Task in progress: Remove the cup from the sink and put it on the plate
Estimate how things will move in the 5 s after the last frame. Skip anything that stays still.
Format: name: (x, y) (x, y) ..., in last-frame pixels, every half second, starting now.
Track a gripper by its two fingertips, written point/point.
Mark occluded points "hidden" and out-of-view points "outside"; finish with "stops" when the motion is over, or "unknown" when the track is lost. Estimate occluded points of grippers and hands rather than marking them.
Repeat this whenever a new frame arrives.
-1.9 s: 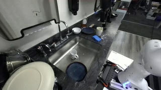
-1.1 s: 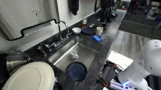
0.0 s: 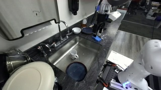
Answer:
gripper: (100, 33)/(95, 36) (93, 42)/(89, 46) (86, 46)/(81, 51) (85, 46)/(80, 51) (84, 49)/(79, 54) (83, 50)/(78, 55) (82, 56)/(77, 60) (79, 54)/(74, 58) (79, 54)/(75, 58) (78, 55)/(77, 57) (77, 56)/(77, 57)

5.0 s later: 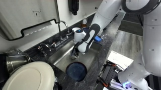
white mug: (74, 55) (75, 51) (78, 45) (77, 41) (77, 37) (76, 34) (72, 36) (72, 36) (77, 34) (81, 32) (83, 32)
gripper: (77, 56)/(77, 57) (78, 51)/(78, 51) (80, 44)/(80, 45) (82, 41)/(81, 41) (81, 34)/(80, 34) (79, 32)/(78, 32) (72, 32)/(71, 32) (70, 30)/(70, 31) (77, 29)/(76, 29) (81, 27)/(80, 28) (83, 27)/(82, 27)

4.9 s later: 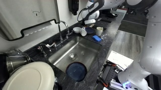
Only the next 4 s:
white mug: (83, 32) (84, 32) (84, 30) (85, 28) (86, 28) (87, 28) (88, 28) (90, 29) (91, 29)
gripper: (83, 27)/(82, 27) (84, 26)/(83, 27) (85, 24)/(84, 24) (86, 24)/(85, 24) (87, 23)/(86, 23) (89, 24)/(85, 24) (90, 23)/(85, 25) (90, 24)/(86, 28) (90, 26)/(87, 29)

